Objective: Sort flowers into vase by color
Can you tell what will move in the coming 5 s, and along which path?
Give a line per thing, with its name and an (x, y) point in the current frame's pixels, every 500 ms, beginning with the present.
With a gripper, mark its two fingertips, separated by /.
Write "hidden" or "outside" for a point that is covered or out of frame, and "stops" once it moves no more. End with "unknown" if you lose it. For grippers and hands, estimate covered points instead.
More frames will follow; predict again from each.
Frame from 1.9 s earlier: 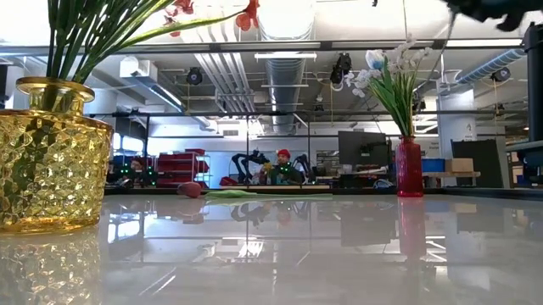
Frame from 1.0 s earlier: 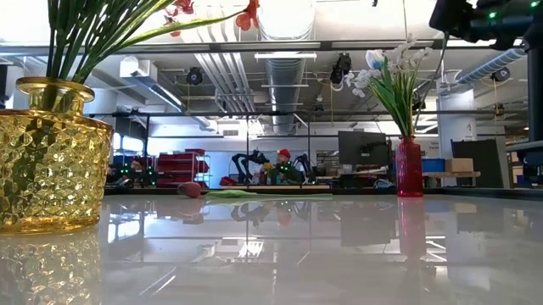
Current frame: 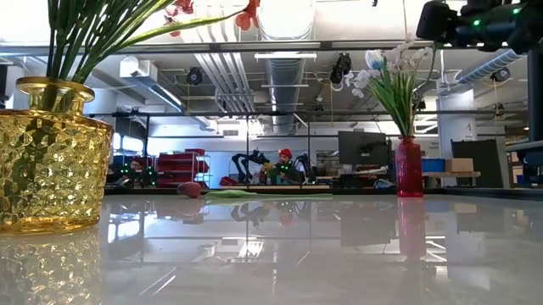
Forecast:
robot's left gripper: outside outside outside outside outside (368, 17)/(374, 13) (375, 67)/(380, 65) (377, 94)/(381, 94) (374, 119)/(378, 119) (375, 122)/(380, 121) (373, 131)/(388, 127)
robot's right gripper: (423, 46)/(424, 46) (425, 44)/(426, 44) (425, 43)/(426, 44) (421, 48)/(422, 48) (426, 41)/(427, 41) (422, 42)/(422, 42) (421, 46)/(421, 46) (420, 47)/(421, 47) (419, 52)/(420, 52) (418, 54)/(419, 54) (418, 56)/(418, 56)

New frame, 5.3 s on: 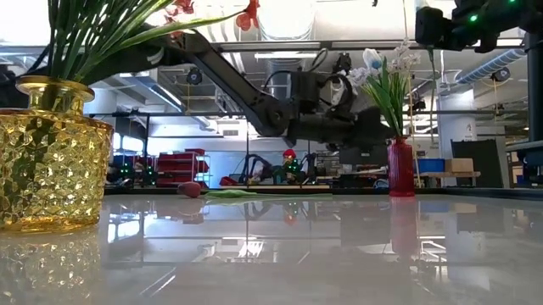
red glass vase: (401, 168) (401, 168) (401, 168) (401, 168) (401, 168) (403, 168) (410, 168) stops
white-blue tulip: (433, 64) (434, 63) (434, 62) (434, 61) (434, 60) (434, 60) (429, 57) (423, 56) (423, 58) (428, 58) (430, 56)
white-blue tulip: (386, 99) (386, 99) (386, 99) (386, 99) (386, 99) (388, 98) (394, 97) stops
white orchid bunch with green leaves: (387, 91) (387, 91) (387, 91) (387, 91) (387, 91) (388, 90) (394, 88) stops
robot's left gripper: (379, 137)/(397, 133) (391, 144)/(410, 139) (388, 154)/(408, 148) (393, 150)/(414, 143) (392, 150)/(411, 143) (395, 149)/(412, 143) (402, 151)/(417, 146) stops
robot's right gripper: (417, 58)/(418, 58) (420, 55)/(420, 55) (420, 53)/(421, 53) (420, 52)/(421, 52) (420, 50)/(421, 50) (420, 50)/(421, 50) (420, 43)/(420, 43) (406, 46)/(407, 46) (412, 47)/(413, 47) (415, 52)/(416, 52) (415, 55)/(416, 55)

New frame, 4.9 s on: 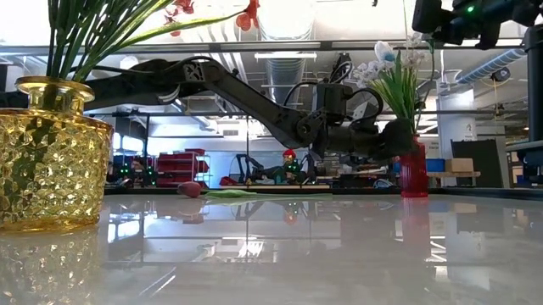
robot's right gripper: (417, 55)/(417, 55) (412, 54)/(413, 54) (414, 52)/(415, 52) (417, 53)/(417, 53) (418, 51)/(418, 51) (426, 42)/(426, 42) (414, 47)/(415, 48) (413, 42)/(414, 42) (420, 42)/(420, 42) (422, 38)/(423, 38) (427, 36)/(428, 37)

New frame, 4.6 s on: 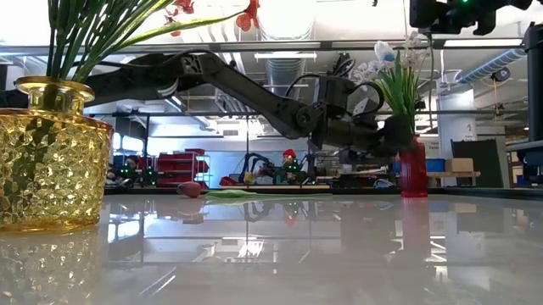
white-blue tulip: (431, 53) (436, 50) (441, 47) (445, 46) (445, 44) (452, 45) (456, 46) (456, 47) stops
robot's left gripper: (401, 152)/(420, 147) (401, 156)/(420, 150) (402, 154)/(421, 149) (403, 155)/(421, 150) (390, 158)/(407, 157) (392, 154)/(409, 152) (396, 147)/(413, 143) (394, 151)/(411, 147) (378, 123)/(394, 118) (382, 127)/(399, 123) (384, 127)/(402, 123)
robot's right gripper: (423, 37)/(423, 37) (428, 35)/(429, 35) (424, 33)/(425, 34) (432, 31)/(433, 31) (429, 30)/(429, 30) (437, 26)/(437, 27) (445, 32)/(446, 33) (445, 32)/(446, 32) (446, 29)/(446, 29) (452, 37)/(452, 37) (452, 31)/(452, 31)

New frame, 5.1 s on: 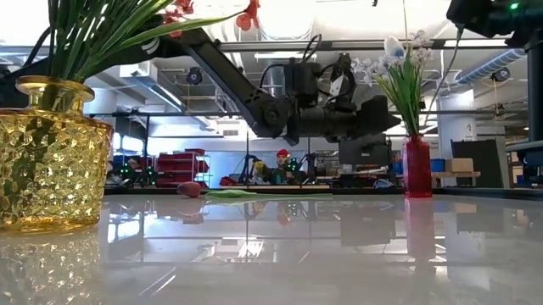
white-blue tulip: (452, 50) (450, 49) (450, 50) (449, 50) (442, 53) (438, 57) (435, 61) (431, 66) (428, 72) stops
robot's left gripper: (384, 125)/(402, 121) (393, 137)/(414, 132) (405, 148)/(426, 143) stops
robot's right gripper: (449, 33)/(450, 33) (445, 33)/(446, 33) (445, 35)/(446, 36) (443, 36)/(443, 36) (432, 39)/(432, 39) (426, 44)/(427, 45) (422, 53)/(423, 53) (418, 67)/(418, 67) (416, 75)/(417, 75) (415, 80)/(416, 80) (413, 89)/(419, 89)

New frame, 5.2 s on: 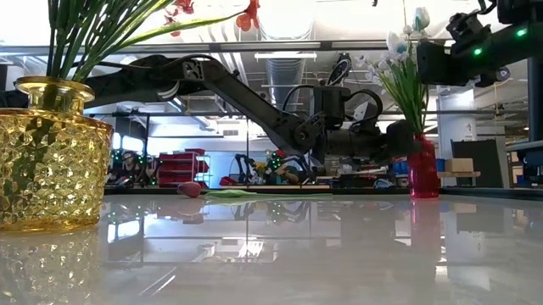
white-blue tulip: (425, 72) (428, 74) (428, 79) (425, 86) (424, 89) (423, 89) (422, 88) (424, 89) (426, 88) (428, 88) (432, 90)
robot's left gripper: (405, 151)/(426, 146) (405, 151)/(426, 146) (405, 151)/(426, 147) (405, 151)/(426, 147) (405, 152)/(426, 148) (404, 148)/(425, 142) (404, 146)/(424, 141) (403, 147)/(424, 142) (403, 142)/(423, 136) (402, 136)/(422, 130) (400, 127)/(420, 122)
robot's right gripper: (413, 97)/(420, 97) (418, 97)/(419, 97) (420, 105)/(420, 105) (416, 117)/(417, 117) (417, 120)/(417, 120) (414, 120)/(420, 118) (413, 114)/(424, 112) (416, 106)/(427, 106) (420, 97)/(431, 96) (422, 91)/(433, 90) (424, 83)/(435, 83)

